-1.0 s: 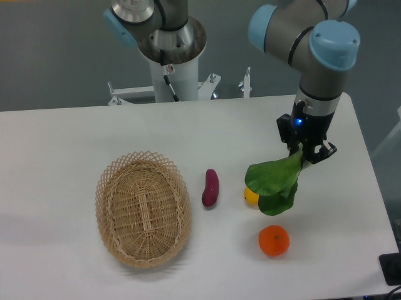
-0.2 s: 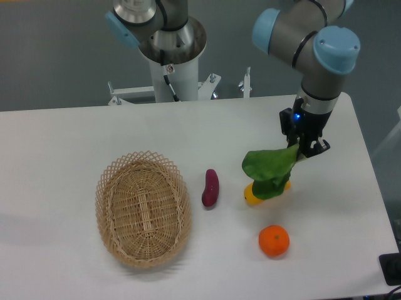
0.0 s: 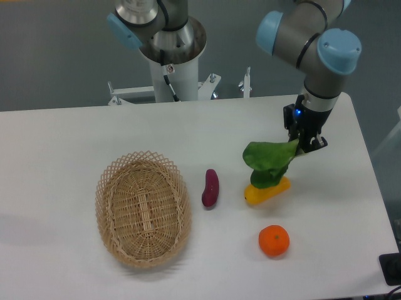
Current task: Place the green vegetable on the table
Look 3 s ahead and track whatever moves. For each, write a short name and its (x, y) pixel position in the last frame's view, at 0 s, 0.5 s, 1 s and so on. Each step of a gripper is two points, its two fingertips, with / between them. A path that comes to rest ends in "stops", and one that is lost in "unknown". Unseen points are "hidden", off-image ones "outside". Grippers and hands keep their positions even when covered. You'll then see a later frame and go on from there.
green leafy bok choy: (271, 161) (274, 143) (271, 149) (271, 152) (271, 155) stops
gripper: (298, 152)/(291, 143) (301, 141)/(297, 132) (296, 150)/(292, 141) (296, 159)/(285, 135) (313, 149)/(295, 127) (332, 149)/(305, 129) (338, 154)/(309, 133)

